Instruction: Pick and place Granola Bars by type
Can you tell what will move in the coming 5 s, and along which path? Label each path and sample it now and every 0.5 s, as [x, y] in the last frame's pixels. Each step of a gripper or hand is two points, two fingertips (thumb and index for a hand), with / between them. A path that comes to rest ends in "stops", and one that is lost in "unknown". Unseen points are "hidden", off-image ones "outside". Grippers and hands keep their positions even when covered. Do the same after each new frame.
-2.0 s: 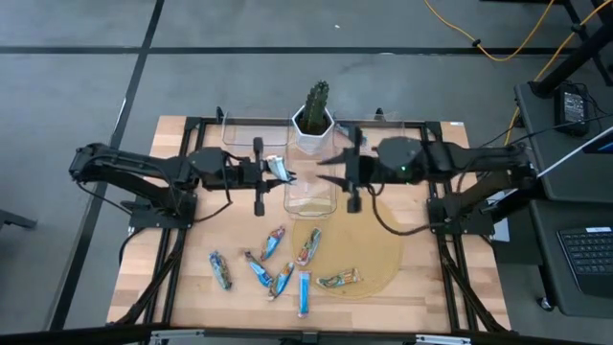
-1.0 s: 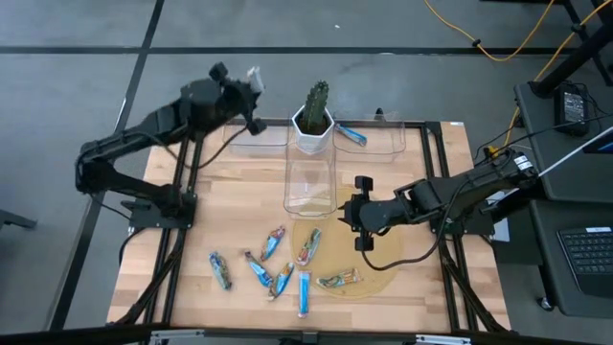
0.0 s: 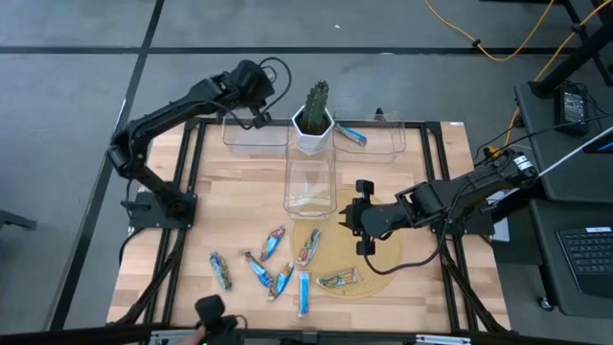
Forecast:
hand on the left: [205, 340]/[203, 328] [207, 335]/[213, 317] [202, 337]/[208, 319] [203, 335]/[207, 314] [203, 334]/[206, 313] [202, 334]/[204, 309] outside outside outside outside outside
robot's left gripper: [264, 97]/[264, 98] [264, 115]/[264, 116] [255, 128]/[256, 128] [253, 132]/[253, 133] [250, 134]/[250, 135] [248, 130]/[248, 137] [243, 117]/[244, 125] [253, 148]/[252, 157] [256, 179]/[255, 188] [265, 182]/[265, 191] [265, 182]/[264, 191]
robot's right gripper: [340, 223]/[340, 214] [342, 230]/[342, 221] [345, 231]/[345, 222] [343, 230]/[343, 222] [343, 230]/[343, 222] [343, 230]/[343, 222] [343, 230]/[343, 222] [346, 233]/[346, 224] [347, 246]/[346, 237] [348, 257]/[345, 248] [335, 256]/[332, 248]

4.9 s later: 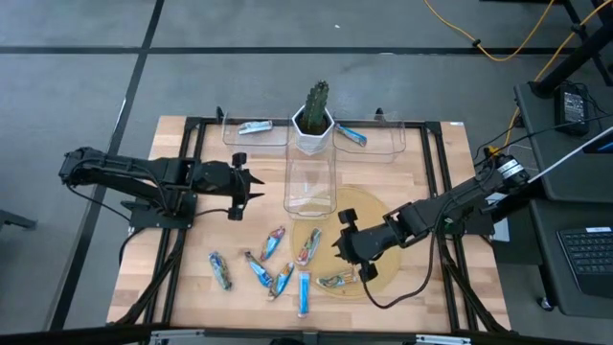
green granola bar: [339, 279] [339, 279] [339, 279] [339, 279] [339, 279] [339, 279] [339, 279] [341, 281] [344, 272] [349, 257] [345, 226]
robot's right gripper: [336, 256]/[333, 247] [338, 264]/[334, 248] [349, 287]/[344, 269] [350, 286]/[345, 270] [350, 282]/[346, 265] [352, 283]/[347, 267] [350, 281]/[347, 267] [349, 276]/[348, 271] [354, 270]/[353, 267] [359, 253]/[359, 250] [357, 218]/[357, 215]

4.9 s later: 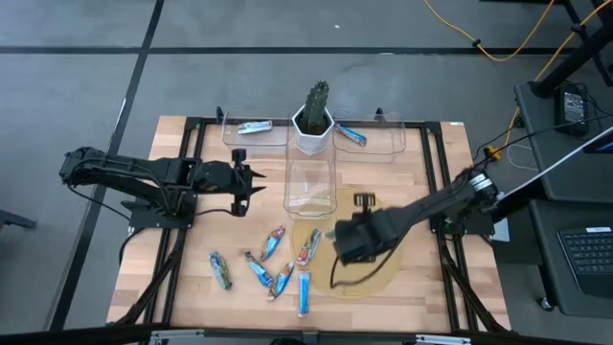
green granola bar: [347, 231] [340, 208] [337, 195] [351, 177] [351, 174] [339, 176] [319, 184] [309, 182] stops
robot's left gripper: [266, 177]/[266, 186] [272, 173]/[273, 182] [277, 175]/[278, 184] [277, 176]/[277, 186] [277, 176]/[277, 186] [277, 176]/[277, 186] [280, 183]/[279, 193] [283, 178]/[281, 197] [293, 181]/[291, 201] [303, 178]/[302, 198] [301, 178]/[301, 186]
robot's right gripper: [357, 225]/[357, 222] [352, 203]/[353, 200] [350, 190]/[350, 188] [365, 176]/[366, 173] [369, 172]/[370, 169] [354, 172]/[355, 169] [333, 178]/[333, 176] [323, 176]/[323, 174] [317, 177]/[317, 174] stops

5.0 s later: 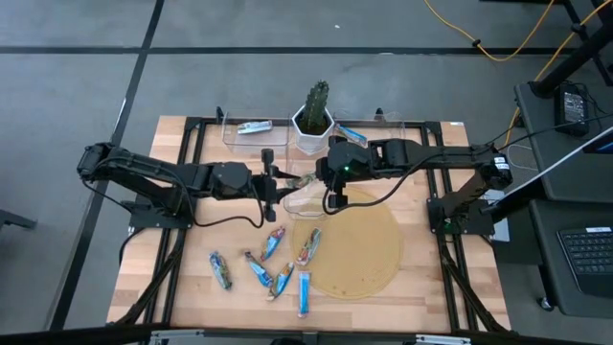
green granola bar: [305, 181] [303, 181] [290, 172] [264, 153] [258, 131] hidden hidden hidden hidden hidden [263, 123]
hand on the left: outside outside outside outside outside outside outside outside [186, 343]/[186, 334] [195, 342]/[198, 328] [199, 341]/[202, 327]
robot's left gripper: [301, 178]/[301, 186] [301, 181]/[301, 183] [291, 177]/[291, 179] [258, 152]/[258, 154] [250, 121]/[251, 122] [258, 111]/[259, 113] [254, 106]/[255, 107] [251, 104]/[252, 105] [258, 109]/[258, 110] [264, 118]/[264, 120] [262, 119]/[262, 121]
robot's right gripper: [316, 177]/[316, 174] [321, 182]/[321, 175] [349, 190]/[350, 178] [368, 197]/[370, 185] [372, 194]/[375, 182] [367, 200]/[370, 188] [360, 205]/[362, 194] stops

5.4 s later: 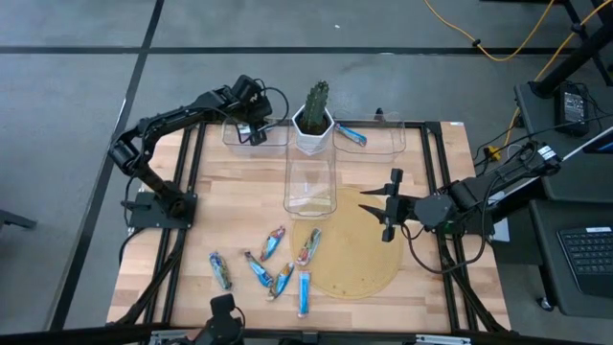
green granola bar: [263, 126] [263, 127] [267, 147] stops
robot's left gripper: [267, 123]/[267, 124] [266, 122]/[267, 126] [266, 120]/[267, 128] [261, 118]/[263, 125] [259, 153]/[260, 159] [250, 198]/[250, 205] [254, 202]/[255, 209] [256, 186]/[258, 193] [261, 191]/[263, 197] stops
robot's right gripper: [359, 205]/[360, 193] [359, 205]/[360, 193] [359, 205]/[360, 193] [359, 205]/[360, 193] [358, 215]/[358, 203] [345, 240]/[343, 229] [324, 256]/[319, 239] [330, 258]/[320, 242] [323, 253]/[312, 239] [314, 250]/[302, 237] [316, 254]/[304, 241]

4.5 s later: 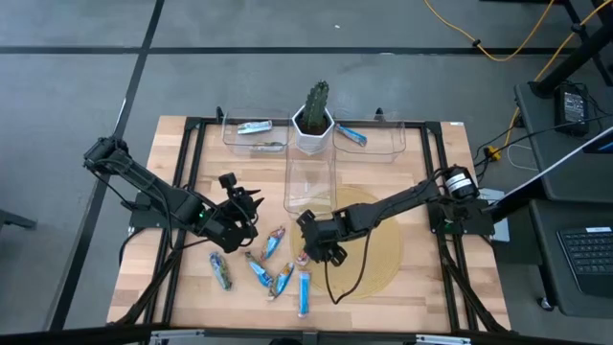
pink and blue granola bar: [308, 246] [308, 247] [307, 249] [305, 248] [308, 255] hidden [331, 243] [335, 231] [348, 206] [370, 173] [382, 155]
robot's right gripper: [314, 250]/[302, 237] [316, 254]/[304, 241] [315, 258]/[304, 246] [308, 252]/[303, 247] [312, 256]/[309, 253] [321, 262]/[318, 259] [324, 258]/[322, 254] [334, 235]/[334, 230] [346, 210]/[347, 205] [366, 178]/[367, 173] [380, 156]/[382, 152]

